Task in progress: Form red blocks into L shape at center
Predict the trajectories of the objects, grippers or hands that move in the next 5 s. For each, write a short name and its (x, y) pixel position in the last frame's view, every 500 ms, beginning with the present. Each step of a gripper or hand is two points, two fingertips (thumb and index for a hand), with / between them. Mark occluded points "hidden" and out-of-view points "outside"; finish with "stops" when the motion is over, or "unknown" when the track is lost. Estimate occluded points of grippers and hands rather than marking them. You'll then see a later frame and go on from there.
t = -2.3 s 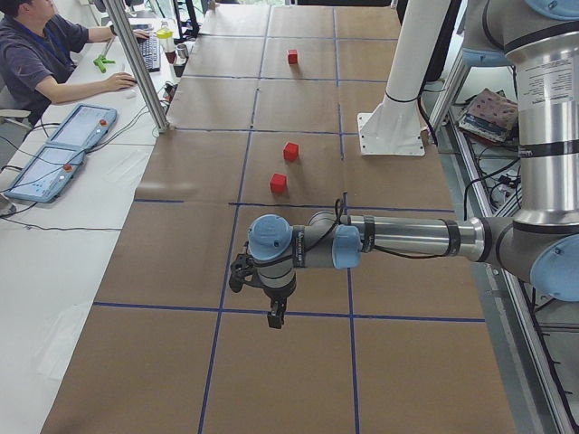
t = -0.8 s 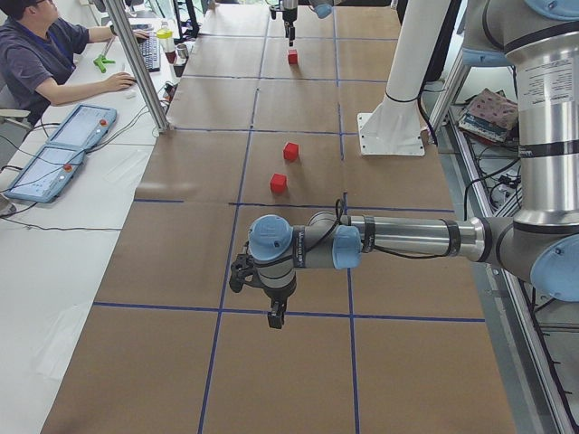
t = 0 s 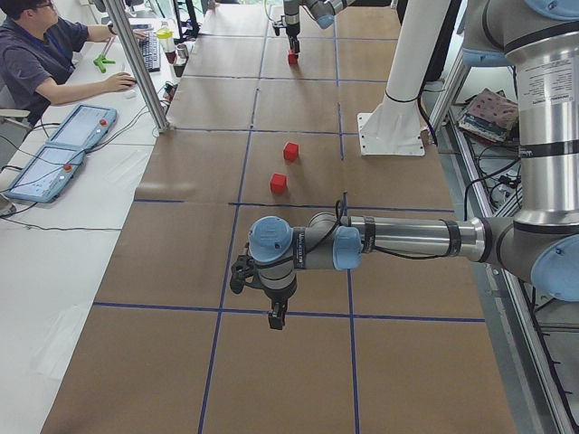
red cube: (292, 57) (292, 57) (290, 59) (284, 66) (283, 82) (286, 103) (288, 123) (293, 126) stops
robot's right gripper: (298, 61)/(294, 53) (297, 65)/(293, 57) (295, 65)/(293, 60) (289, 68)/(287, 63) (281, 86)/(278, 81) (281, 107)/(280, 101) (288, 131)/(290, 123) (295, 136)/(296, 128) stops

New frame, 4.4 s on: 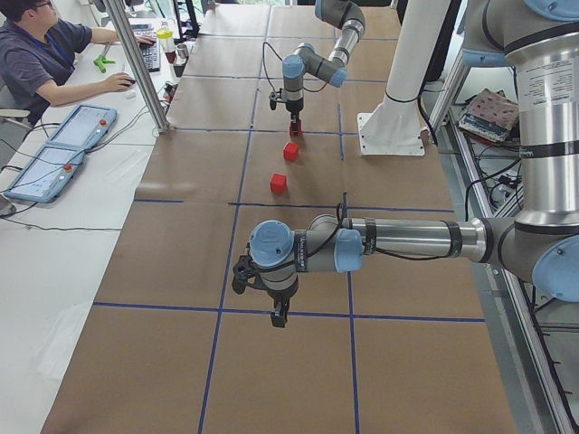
robot's left gripper: (283, 319)/(289, 287) (283, 318)/(289, 286) (281, 316)/(288, 284) (279, 313)/(287, 281) (267, 305)/(277, 274) (246, 286)/(260, 257) (246, 252)/(262, 226) (249, 204)/(261, 182) (270, 169)/(279, 150) (282, 155)/(289, 139) (285, 156)/(291, 141)
robot's right gripper: (296, 136)/(296, 128) (296, 136)/(296, 127) (285, 125)/(286, 113) (259, 87)/(260, 76) (251, 43)/(248, 33) (270, 13)/(265, 5) (296, 8)/(293, 1) stops

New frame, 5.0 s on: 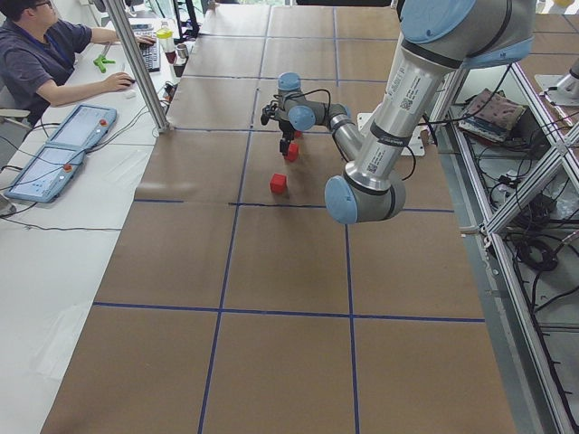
red cube: (290, 152) (290, 152) (286, 146) (278, 137) (275, 130) (280, 128) (284, 127) stops
hand on the left: (125, 74)/(134, 78) (125, 74)/(134, 78) (124, 74)/(133, 77) (123, 73)/(132, 76) (116, 65)/(125, 68) (97, 42)/(105, 46) (85, 27)/(93, 30) (89, 29)/(97, 32) stops
hand on the right: (143, 42)/(154, 42) (143, 42)/(154, 42) (123, 48)/(132, 49) (92, 59)/(100, 61) (71, 66)/(78, 70) outside outside outside outside outside outside
robot's left gripper: (285, 156)/(291, 141) (286, 159)/(291, 145) (287, 159)/(290, 150) (278, 149)/(280, 141) (271, 136)/(272, 128) (279, 134)/(280, 126) (282, 134)/(283, 127) stops

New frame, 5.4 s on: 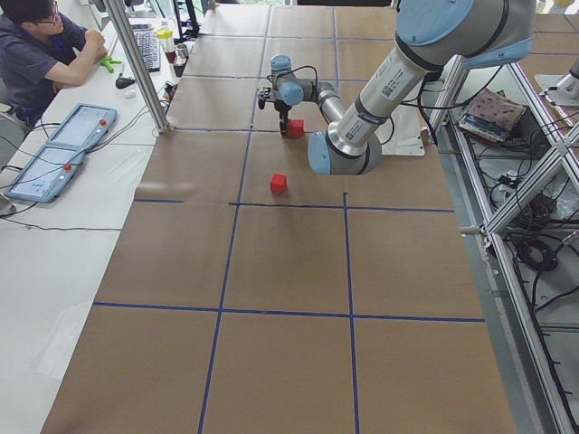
robot's left gripper: (284, 135)/(285, 127) (285, 135)/(285, 127) (285, 135)/(285, 127) (284, 135)/(285, 125) (278, 132)/(280, 118) (269, 143)/(274, 128) (268, 168)/(275, 153) (268, 179)/(277, 164) (269, 186)/(277, 170) (270, 190)/(277, 175) (271, 191)/(276, 182)

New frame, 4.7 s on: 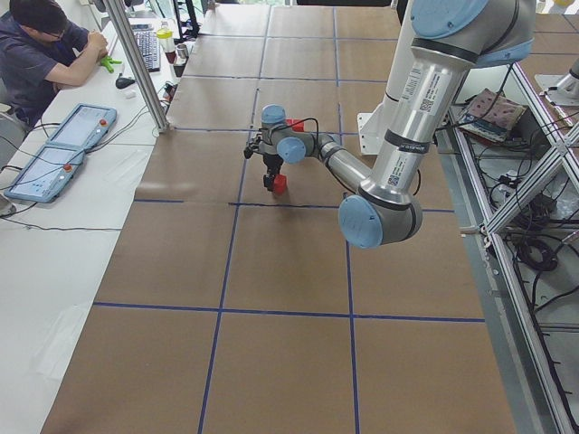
red cube: (279, 184) (276, 168) (273, 153) (272, 141) (277, 139) (281, 137) (284, 137) stops
hand on the left: (96, 34)/(103, 39) (86, 45)/(93, 50) (76, 55)/(82, 60) (70, 62)/(75, 68) outside outside outside outside outside outside outside
robot's left gripper: (270, 191)/(277, 178) (271, 190)/(275, 180) (269, 172)/(268, 162) (278, 146)/(268, 139) (284, 141)/(271, 140) (288, 143)/(276, 143) (292, 142)/(280, 141) stops

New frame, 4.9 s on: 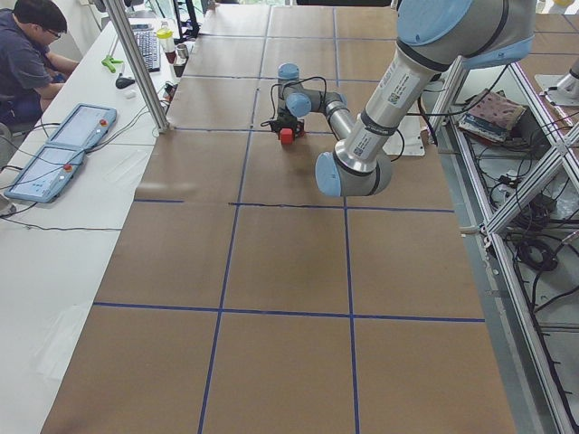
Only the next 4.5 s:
robot's left gripper: (293, 140)/(280, 140) (294, 137)/(274, 135) (297, 134)/(277, 129) (294, 151)/(278, 139) (275, 192)/(271, 173) (258, 253)/(265, 228) (280, 306)/(285, 274) stops

